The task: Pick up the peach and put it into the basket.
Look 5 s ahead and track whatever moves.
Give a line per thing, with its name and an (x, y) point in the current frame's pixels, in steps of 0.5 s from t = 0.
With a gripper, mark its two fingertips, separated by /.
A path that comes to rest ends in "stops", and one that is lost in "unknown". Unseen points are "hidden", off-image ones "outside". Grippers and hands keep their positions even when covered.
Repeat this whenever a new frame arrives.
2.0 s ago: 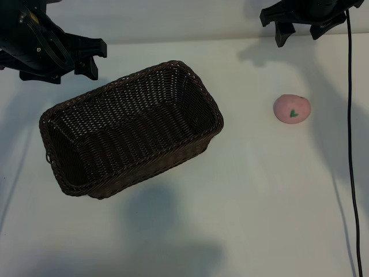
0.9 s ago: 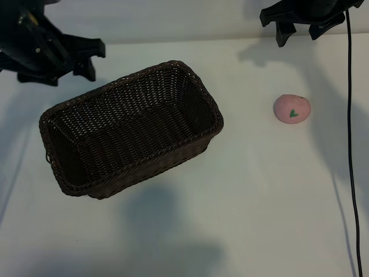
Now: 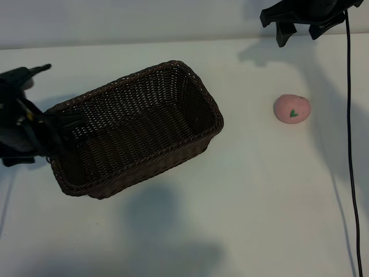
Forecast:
dark brown wicker basket: (131, 129) (132, 130) (143, 143) (146, 139) (151, 127) (158, 116) (168, 106) (177, 97) (181, 106) stops
robot's left gripper: (36, 156)/(66, 145) (64, 165)/(90, 155) (69, 163)/(85, 156) (72, 144)/(89, 136) (87, 118)/(103, 111) (90, 86)/(103, 76) (114, 83)/(125, 71) (119, 92)/(129, 81) (121, 101)/(138, 82) (102, 70)/(126, 53) (44, 58)/(76, 47)

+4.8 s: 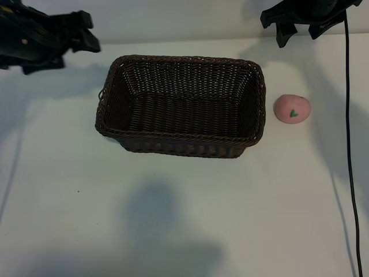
pink peach with green leaf: (292, 109) (292, 109) (292, 109) (292, 109) (293, 109) (294, 109) (296, 108) (303, 79) (252, 84) (218, 98) (209, 107)
robot's left gripper: (66, 59)/(95, 46) (38, 53)/(71, 46) (38, 51)/(70, 44) (61, 80)/(89, 73) (64, 79)/(92, 71) stops
robot's right gripper: (283, 43)/(311, 36) (282, 47)/(311, 43) (287, 91)/(315, 87) (284, 91)/(312, 87) (285, 91)/(312, 87) (279, 105)/(305, 101) (294, 109)/(296, 109) (303, 78)/(305, 77) (263, 75)/(265, 75) (210, 85)/(212, 84) (207, 105)/(209, 105)

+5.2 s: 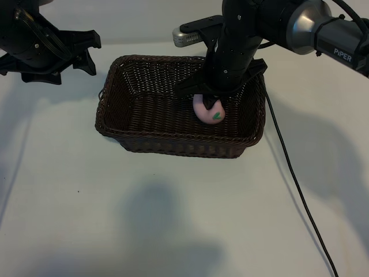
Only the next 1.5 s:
pink peach with green leaf: (209, 107) (210, 119) (207, 124) (207, 124)
robot's right gripper: (205, 106)/(212, 104) (201, 105)/(226, 97) (261, 74)/(288, 67) (294, 68)/(322, 63)

